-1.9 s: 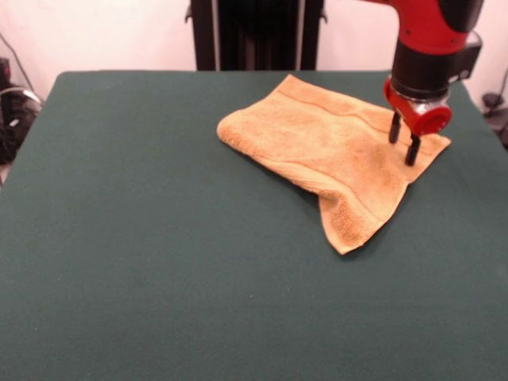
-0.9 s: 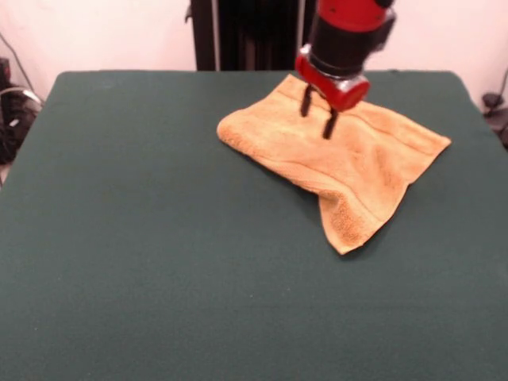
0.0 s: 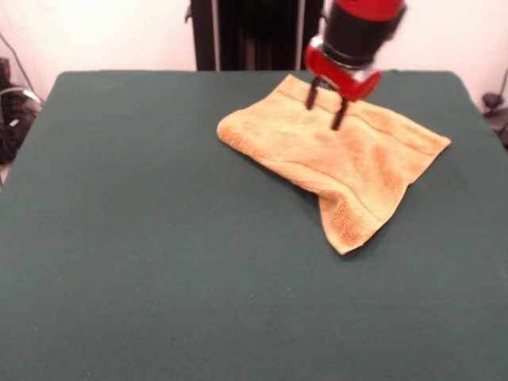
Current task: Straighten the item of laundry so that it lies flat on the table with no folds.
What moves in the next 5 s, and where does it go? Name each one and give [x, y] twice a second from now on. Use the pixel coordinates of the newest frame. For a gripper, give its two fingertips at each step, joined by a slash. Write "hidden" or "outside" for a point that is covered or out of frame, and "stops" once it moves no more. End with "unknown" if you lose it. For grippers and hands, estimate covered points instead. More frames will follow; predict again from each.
gripper: [330, 129]/[311, 113] [198, 110]/[184, 94] [116, 89]/[105, 72] [122, 96]/[109, 80] [171, 82]/[156, 64] [233, 71]/[215, 53] [274, 79]/[255, 62] [274, 88]/[255, 71] [268, 90]/[250, 72] stops

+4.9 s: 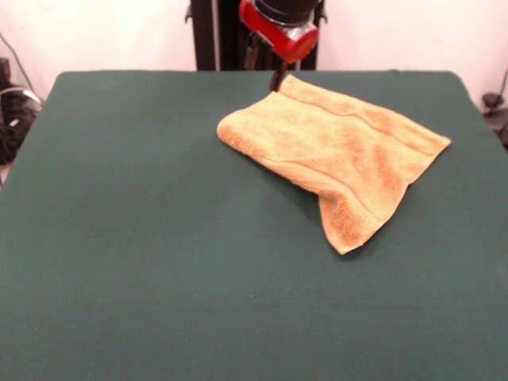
gripper: [269, 89]/[251, 72] [275, 92]/[257, 75] [278, 93]/[260, 76] [279, 96]/[260, 79] [278, 97]/[260, 80] [314, 105]/[296, 89] [373, 120]/[355, 103] [367, 158]/[351, 141] [389, 148]/[375, 130] [438, 135]/[425, 117] [433, 153]/[421, 135]

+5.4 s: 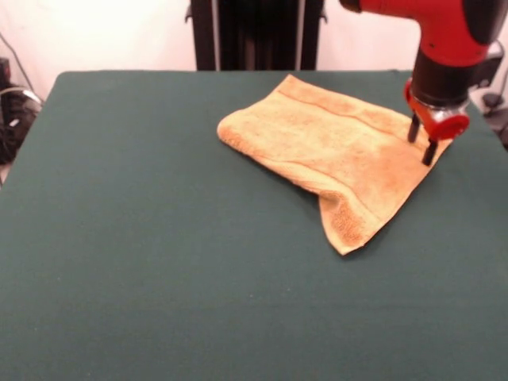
gripper: [421, 163]/[411, 145] [420, 153]/[411, 135] [415, 139]/[415, 139] [415, 141]/[415, 141] [415, 141]/[415, 141] [415, 141]/[415, 141] [416, 144]/[411, 135] [416, 144]/[407, 127] [400, 118]/[392, 101] [388, 123]/[380, 107] [397, 137]/[387, 120]

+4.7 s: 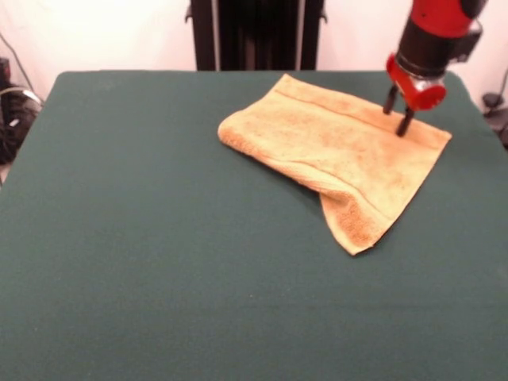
gripper: [394, 134]/[384, 118] [397, 137]/[387, 119] [398, 139]/[395, 133] [398, 138]/[398, 138] [397, 137]/[396, 134] [397, 137]/[396, 134] [406, 145]/[403, 140] [447, 140]/[432, 121] [482, 154]/[463, 137] [485, 175]/[469, 156] [484, 179]/[469, 160]

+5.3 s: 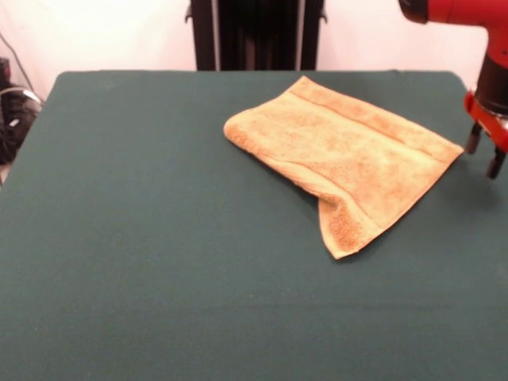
gripper: [487, 177]/[472, 158] [498, 161]/[482, 142] outside/[495, 137] [500, 164]/[484, 145] [474, 160]/[461, 141] [472, 158]/[459, 139] [471, 157]/[458, 138] [469, 157]/[456, 137] [467, 163]/[455, 144] [470, 174]/[457, 154] [470, 173]/[458, 153]

